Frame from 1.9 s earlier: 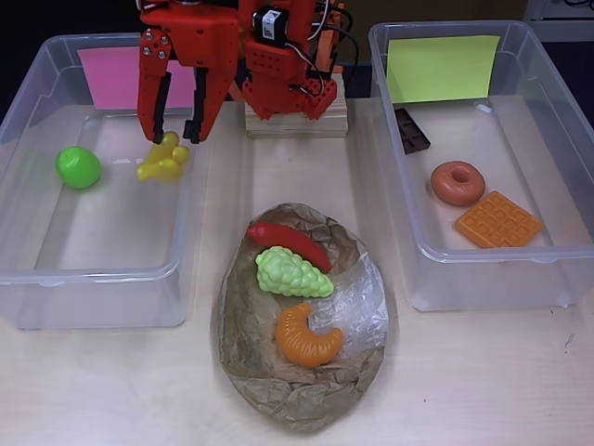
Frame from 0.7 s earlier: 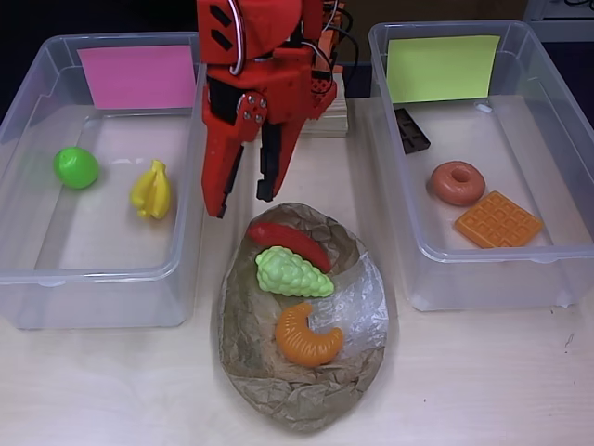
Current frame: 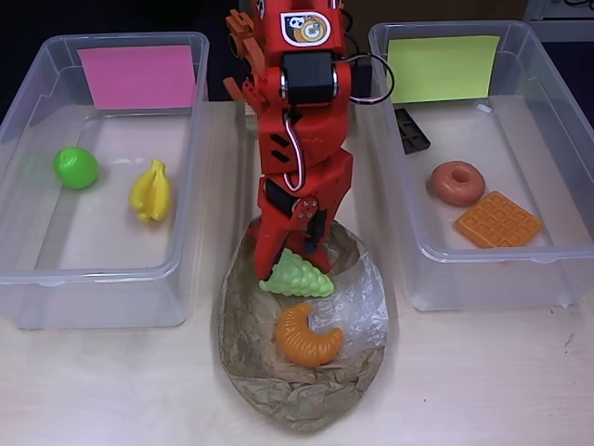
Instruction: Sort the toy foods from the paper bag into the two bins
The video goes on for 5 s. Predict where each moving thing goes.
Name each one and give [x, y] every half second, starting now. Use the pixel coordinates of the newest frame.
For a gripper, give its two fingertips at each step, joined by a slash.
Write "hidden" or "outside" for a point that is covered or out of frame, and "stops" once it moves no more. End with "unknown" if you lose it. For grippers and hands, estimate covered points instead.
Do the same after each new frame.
yellow toy bananas: [150, 192] [150, 190] [151, 191] [151, 191] [151, 191] [151, 191] [151, 192] [151, 192] [143, 195] [134, 195] [131, 194]
green toy grapes: [293, 277] [291, 281] [292, 289] [294, 298] [298, 303] [306, 295] [232, 211] [157, 138] [109, 174] [78, 212] [67, 214]
orange toy croissant: [305, 339] [305, 339] [302, 346] [298, 352] stops
gripper: [311, 250]/[273, 274] [314, 264]/[275, 294] [309, 274]/[275, 304] [309, 278]/[255, 329] [316, 279]/[286, 309] [321, 275]/[298, 298] [276, 211]/[247, 226] [169, 133]/[130, 127] [156, 129]/[94, 111] [173, 135]/[111, 121] [279, 188]/[252, 202]

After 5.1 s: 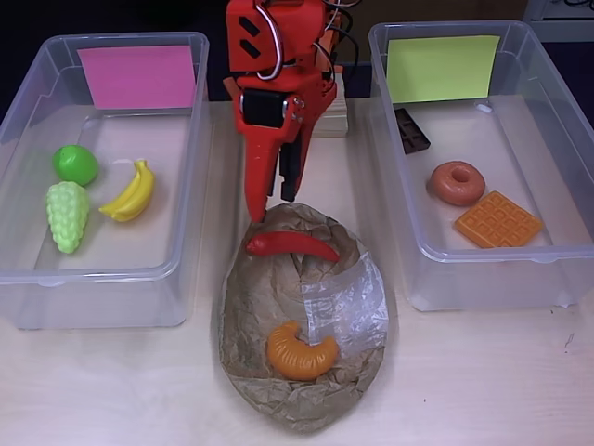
red toy chili pepper: [291, 244] [290, 246] [291, 268] [292, 289] [292, 289] [292, 289] [290, 290] [288, 293] [301, 288] [293, 258] [250, 222]
orange toy croissant: [300, 354] [300, 354] [300, 353] [301, 351] [301, 351] [301, 350] [302, 352] [309, 353] [330, 353] [304, 348] [304, 348]
gripper: [287, 200]/[263, 218] [315, 234]/[297, 257] [311, 235]/[291, 259] [304, 262]/[285, 285] [296, 260]/[276, 290] [313, 259]/[277, 248] [322, 284]/[292, 269] [314, 295]/[307, 291] [320, 283]/[316, 283] [283, 236]/[279, 237] [148, 126]/[145, 125]

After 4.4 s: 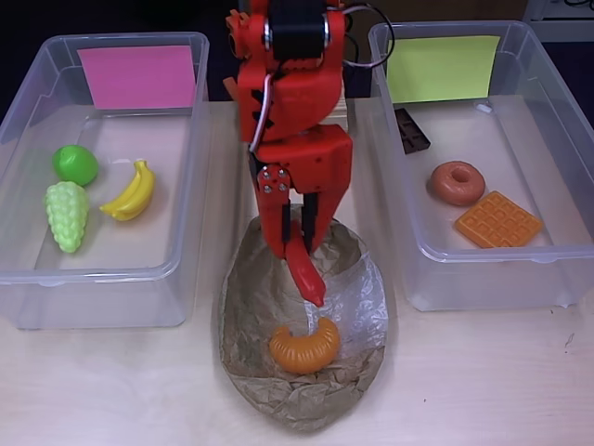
red toy chili pepper: [302, 265] [258, 229] [215, 194] [172, 158] stops
orange toy croissant: [304, 348] [304, 348] [304, 348] [304, 348] [306, 350] [308, 351] [308, 350] [303, 330] [303, 322] [304, 291] [407, 159]
gripper: [303, 253]/[299, 254] [156, 137]/[153, 136] [175, 131]/[147, 117] [155, 143]/[98, 127] [221, 251]/[177, 266] [299, 321]/[276, 363] [318, 337]/[311, 386] [305, 325]/[292, 358] [299, 323]/[290, 339] [298, 297]/[286, 313] [420, 164]/[411, 176]

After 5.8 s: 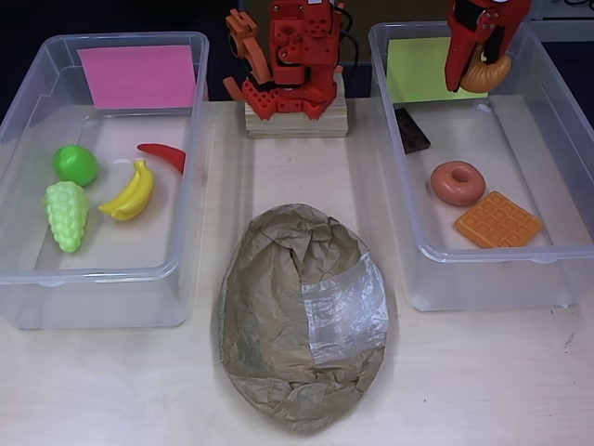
orange toy croissant: [482, 70] [468, 131] stops
gripper: [487, 79]/[463, 90] [513, 95]/[471, 112] [493, 99]/[458, 114] [461, 104]/[461, 104] [329, 169]/[329, 169] [283, 194]/[283, 194] [287, 192]/[287, 192] [286, 183]/[286, 183] stops

